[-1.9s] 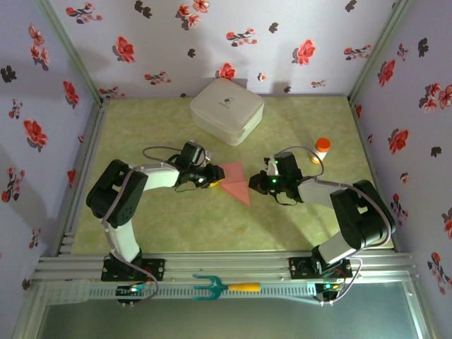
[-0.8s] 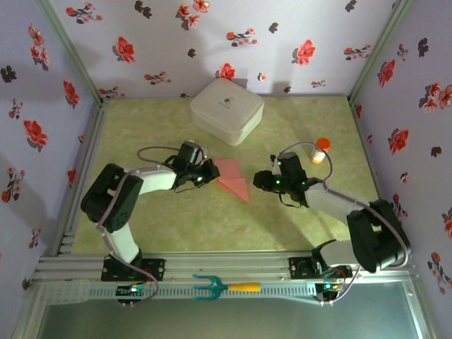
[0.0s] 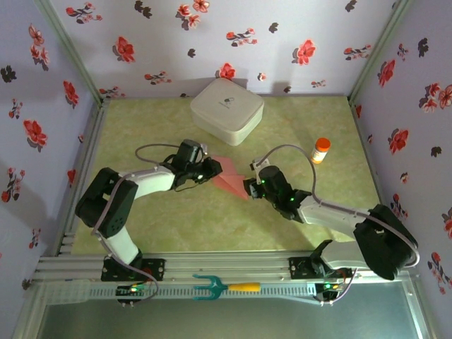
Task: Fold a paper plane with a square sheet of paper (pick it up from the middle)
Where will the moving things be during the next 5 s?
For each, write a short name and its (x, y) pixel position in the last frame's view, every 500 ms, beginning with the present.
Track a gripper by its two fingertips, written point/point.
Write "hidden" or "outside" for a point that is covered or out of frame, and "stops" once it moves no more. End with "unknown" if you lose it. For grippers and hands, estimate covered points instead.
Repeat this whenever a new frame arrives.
robot's left gripper: (219, 172)/(222, 170) (221, 173)/(222, 172) (221, 173)/(224, 172) (222, 173)/(224, 172) (222, 173)/(224, 172) (222, 172)/(224, 171) (222, 173)/(225, 171) (204, 169)/(215, 162) (206, 169)/(212, 165) (213, 172)/(215, 171) (222, 173)/(222, 172)
robot's right gripper: (247, 180)/(256, 176) (250, 179)/(258, 177) (236, 194)/(243, 187) (237, 193)/(244, 186) (236, 190)/(241, 185) (236, 189)/(239, 185) (235, 188)/(237, 186) (233, 190)/(234, 189) stops

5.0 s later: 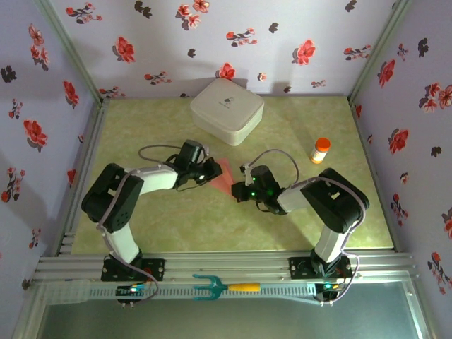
robot's right gripper: (232, 188)/(233, 188) (232, 188)/(233, 187) (231, 188)/(233, 188) (232, 188)/(233, 188) (232, 188)/(233, 188) (232, 188)/(233, 188) (232, 189)/(234, 189) (235, 192)/(236, 193) (235, 195)/(236, 196) (237, 195)/(241, 195) (239, 194)/(243, 195)

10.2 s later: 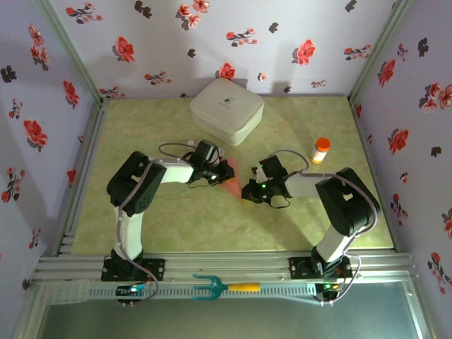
robot's right gripper: (242, 198)/(243, 198) (243, 199)/(245, 200) (241, 187)/(241, 187) (233, 190)/(233, 190) (235, 193)/(235, 193) (243, 201)/(243, 201) (244, 194)/(244, 194) (235, 187)/(236, 187) (234, 185)/(234, 185) (232, 182)/(233, 182) (234, 186)/(234, 187)

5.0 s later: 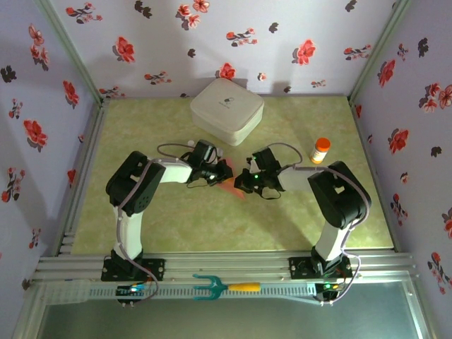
robot's left gripper: (233, 177)/(233, 177) (233, 177)/(233, 177) (232, 177)/(234, 175) (234, 177)/(234, 176) (232, 180)/(232, 180) (225, 172)/(225, 172) (217, 165)/(217, 165) (212, 162)/(212, 162) (214, 159)/(215, 159) (225, 172)/(225, 172) (225, 172)/(225, 172)

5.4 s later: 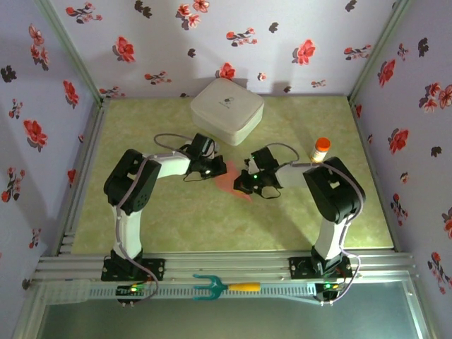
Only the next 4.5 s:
robot's right gripper: (234, 189)/(234, 189) (246, 198)/(246, 199) (243, 184)/(243, 185) (249, 193)/(249, 193) (254, 190)/(256, 191) (248, 187)/(252, 190) (250, 196)/(255, 199) stops

